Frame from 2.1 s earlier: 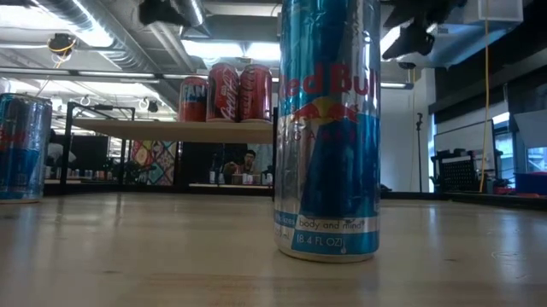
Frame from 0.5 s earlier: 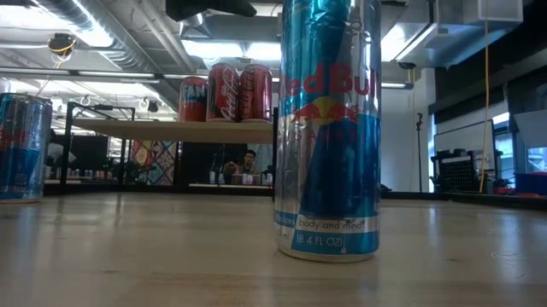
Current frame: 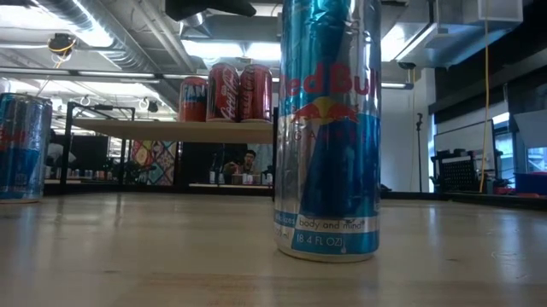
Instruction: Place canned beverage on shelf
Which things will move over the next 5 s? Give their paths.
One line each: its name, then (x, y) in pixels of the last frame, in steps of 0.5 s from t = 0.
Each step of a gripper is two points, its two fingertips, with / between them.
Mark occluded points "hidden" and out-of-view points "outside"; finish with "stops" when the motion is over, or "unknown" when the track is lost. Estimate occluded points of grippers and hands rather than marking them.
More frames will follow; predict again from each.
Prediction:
red Fanta can: hidden hidden hidden hidden (465, 135) (463, 145) (461, 153) (460, 154) stops
robot's left gripper: (254, 11)/outside (254, 11)/outside (253, 10)/outside (250, 3)/outside (250, 1)/outside (251, 2)/outside (252, 2)/outside (259, 7)/outside (294, 55)/(324, 2) (339, 121)/(381, 91) (357, 150)/(404, 123)
robot's right gripper: outside outside outside outside/(527, 74) (497, 117)/(444, 123) (496, 124)/(439, 131) (502, 122)/(422, 132) (514, 37)/(449, 61) outside/(511, 76) (531, 82)/(493, 110) (479, 101)/(461, 122)

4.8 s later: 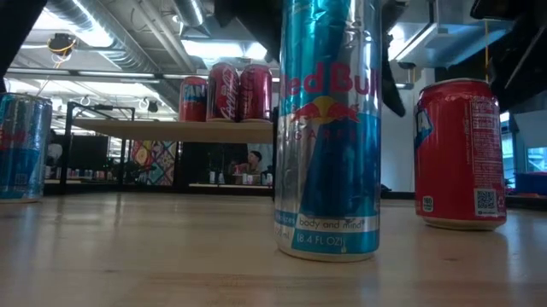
red Fanta can: (460, 154) (451, 154) (456, 154) (461, 153) (462, 153) (462, 153) (462, 153) (454, 145) (376, 86) (281, 14) (217, 17)
blue and silver Red Bull can: (328, 125) (328, 125) (317, 125) (305, 124) stops
robot's left gripper: (353, 141)/(398, 113) (360, 154)/(410, 126) (363, 161)/(418, 123) (372, 74)/(415, 14) (409, 16)/outside (422, 57)/outside (438, 114)/(490, 74) (434, 117)/(474, 90) (379, 27)/outside outside outside
robot's right gripper: (508, 96)/(478, 121) (472, 105)/(451, 122) (464, 121)/(447, 128) (522, 77)/(485, 111) outside/(532, 60) outside/(538, 68) outside/(538, 71) outside/(538, 75) outside/(539, 76) outside/(537, 76) (530, 17)/(502, 73)

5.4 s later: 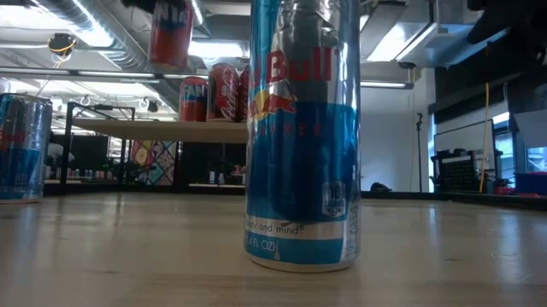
red Fanta can: (172, 33) (180, 59) (187, 84) (187, 91) stops
robot's left gripper: (176, 21)/(182, 9) (187, 70)/(195, 60) (190, 82)/(198, 72) (188, 82)/(198, 71) (187, 43)/(197, 26) (169, 6)/outside (160, 3)/outside outside outside outside (309, 20)/outside
robot's right gripper: (470, 44)/(467, 85) (442, 54)/(451, 90) (434, 48)/(446, 86) (432, 43)/(444, 83) (433, 43)/(445, 84) (423, 36)/(436, 77) (428, 38)/(437, 77) (440, 19)/(433, 65) outside/(417, 56) outside/(419, 76) (453, 27)/(436, 115)

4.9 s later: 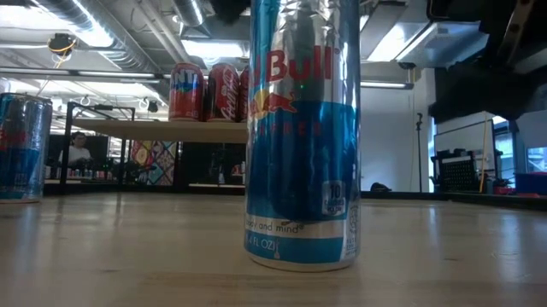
blue and silver Red Bull can: (303, 124) (303, 124) (298, 92) (277, 50) (202, 0) (166, 4) (159, 18) (140, 39) (152, 66) (160, 85) (161, 92)
robot's left gripper: outside (309, 84)/(310, 4) (311, 87)/(317, 43) (292, 9)/outside outside outside (154, 13)/outside (142, 33)/(153, 25) (150, 54)/(160, 49) (166, 87)/(174, 82) (164, 92)/(174, 87)
robot's right gripper: (453, 26)/(436, 115) (449, 25)/(437, 115) (449, 27)/(437, 116) (449, 28)/(438, 117) (435, 11)/(427, 102) outside/(373, 50) (391, 5)/(379, 48) (377, 35)/(374, 66) (375, 43)/(375, 72) (376, 47)/(378, 76) (374, 48)/(378, 78)

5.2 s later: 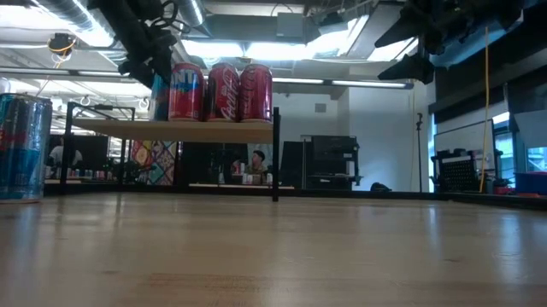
blue and silver Red Bull can: (21, 148) (21, 148) (21, 148) (21, 148) (21, 148) (24, 149) (21, 148) (24, 144) (27, 141) (51, 111) (108, 42)
robot's left gripper: (163, 92)/(175, 86) (165, 55)/(178, 46) (129, 36)/(145, 20) (69, 65)/(94, 55) (21, 107)/(46, 106) (20, 105)/(43, 104) (39, 87)/(64, 80) (22, 107)/(45, 103) (14, 128)/(36, 126) (46, 92)/(61, 85) (105, 24)/(118, 9)
robot's right gripper: (374, 48)/(378, 78) (374, 48)/(378, 78) (377, 44)/(378, 75) (379, 40)/(377, 73) (379, 41)/(378, 73) (379, 41)/(378, 73) (379, 41)/(378, 73) (379, 42)/(378, 74) (378, 45)/(378, 77) (378, 45)/(377, 77) (375, 34)/(374, 65)

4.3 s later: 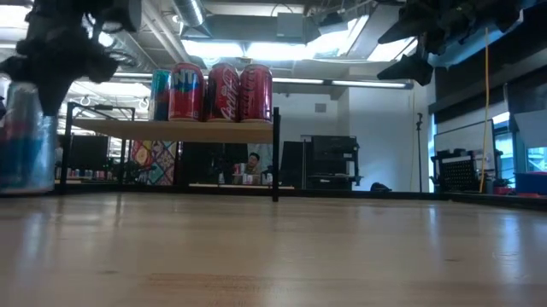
blue and silver Red Bull can: (29, 138) (85, 69) (125, 32) (134, 43) (138, 61) (142, 81) (140, 84) (142, 86) (154, 88) stops
robot's left gripper: (33, 121)/(47, 117) (79, 40)/(93, 27) (121, 16)/(133, 1) (129, 34)/(141, 24) (130, 50)/(142, 43) (139, 72)/(150, 66) (136, 75)/(153, 69) (139, 75)/(152, 71) (149, 75)/(162, 71) stops
robot's right gripper: (378, 45)/(378, 77) (376, 42)/(375, 74) (378, 23)/(376, 54) (379, 23)/(378, 55) (377, 28)/(377, 59) (376, 31)/(377, 62) (375, 34)/(376, 64) stops

